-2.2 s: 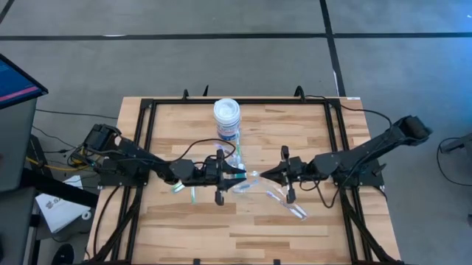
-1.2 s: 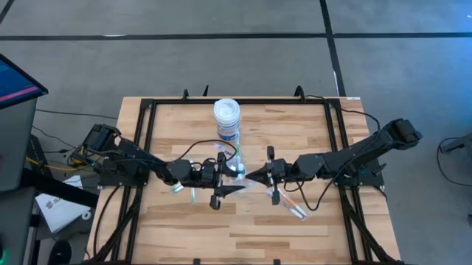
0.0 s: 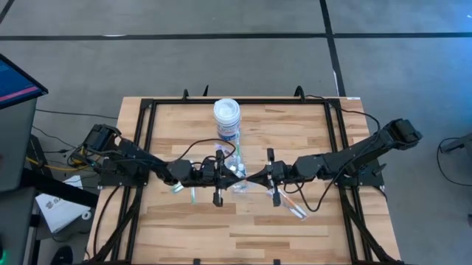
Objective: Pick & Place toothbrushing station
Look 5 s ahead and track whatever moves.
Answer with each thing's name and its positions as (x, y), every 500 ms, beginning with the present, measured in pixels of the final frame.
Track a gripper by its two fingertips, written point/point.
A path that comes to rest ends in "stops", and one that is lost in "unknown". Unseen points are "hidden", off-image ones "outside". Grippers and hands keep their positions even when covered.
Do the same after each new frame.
robot's left gripper: (246, 175)/(246, 176) (245, 176)/(245, 176) (245, 176)/(245, 176) (240, 173)/(240, 173) (238, 173)/(238, 174) (239, 176)/(239, 176) (239, 176)/(239, 177) (238, 174)/(240, 179) (237, 169)/(240, 179) stops

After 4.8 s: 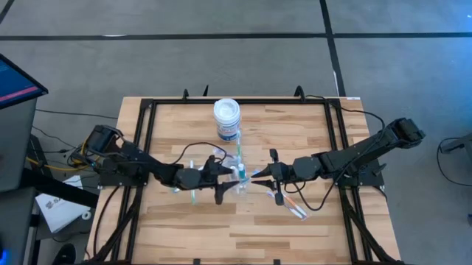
robot's left gripper: (237, 171)/(239, 181) (234, 172)/(236, 181) (225, 171)/(228, 180) (216, 173)/(218, 183) (203, 175)/(207, 182) (193, 172)/(199, 177) (187, 170)/(193, 173) (189, 169)/(195, 171) (191, 169)/(194, 170) (193, 169)/(193, 169) (195, 169)/(195, 169)

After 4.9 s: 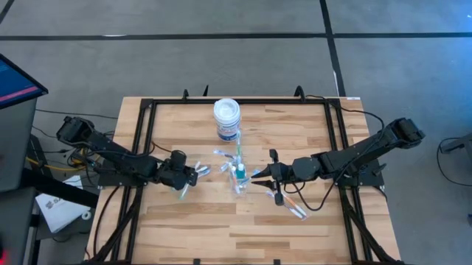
green wrapped toothbrush: (190, 181) (197, 181) (204, 181) (210, 183) (221, 188) (227, 189) (231, 188) (234, 188) stops
robot's left gripper: (194, 169)/(194, 169) (200, 171)/(200, 171) (206, 174)/(206, 174) (211, 175)/(211, 175) (220, 183)/(220, 183) (232, 184)/(232, 184) (232, 184)/(232, 184) (236, 183)/(236, 183) stops
robot's right gripper: (252, 182)/(251, 178) (252, 182)/(251, 178) (252, 182)/(251, 178) (251, 182)/(250, 178) (245, 182)/(245, 178) (240, 189)/(239, 185) (239, 192)/(236, 182) (231, 192)/(229, 182) (232, 191)/(230, 184) stops

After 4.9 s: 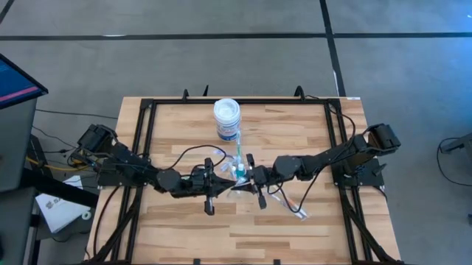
robot's left gripper: (236, 181)/(236, 181) (227, 180)/(227, 180) stops
robot's right gripper: (231, 188)/(231, 187) (232, 190)/(232, 189) (236, 184)/(235, 183) (237, 178)/(237, 177) (235, 181)/(235, 180) (234, 184)/(234, 183) (234, 186)/(234, 182) (234, 186)/(234, 182) (232, 188)/(232, 179) (231, 187)/(230, 179) (240, 178)/(239, 169)

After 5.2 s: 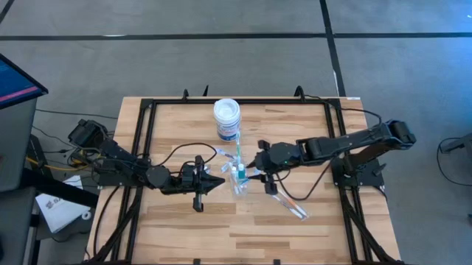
orange wrapped toothbrush: (291, 201) (291, 201) (291, 201) (291, 201) (291, 201) (291, 200) (291, 200) (293, 195) (288, 195) (274, 197) (262, 196)
robot's right gripper: (247, 178)/(246, 169) (271, 191)/(270, 183) (283, 200)/(283, 193) (284, 196)/(285, 189) (285, 194)/(286, 188) (283, 193)/(285, 187) (283, 193)/(284, 188) (283, 191)/(283, 190) (278, 191)/(278, 191) (266, 193)/(266, 193) (254, 195)/(254, 195)

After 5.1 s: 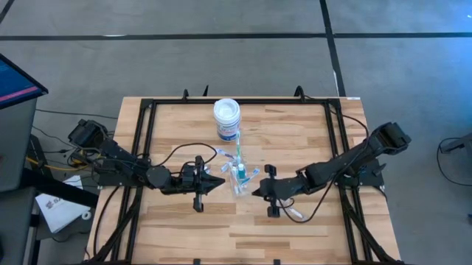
orange wrapped toothbrush: (260, 196) (251, 193) (245, 188) (243, 186) (242, 184) (241, 182) (240, 180) (240, 180) (239, 180) (233, 173) (226, 165)
robot's left gripper: (225, 181)/(225, 181) (225, 182)/(225, 182) (227, 180)/(227, 185) (232, 183)/(231, 189) (234, 176)/(235, 183) (236, 174)/(236, 180) (238, 173)/(238, 179) (243, 172)/(243, 179) (243, 175)/(243, 176) (242, 175)/(242, 176) (231, 165)/(231, 166)
robot's right gripper: (253, 194)/(253, 194) (244, 191)/(244, 191) (239, 187)/(239, 187) (237, 182)/(237, 182) (236, 181)/(236, 181) (235, 178)/(235, 178) (234, 176)/(234, 176) (234, 176)/(234, 176) (234, 176)/(234, 176) (234, 177)/(234, 175) (237, 178)/(237, 171)

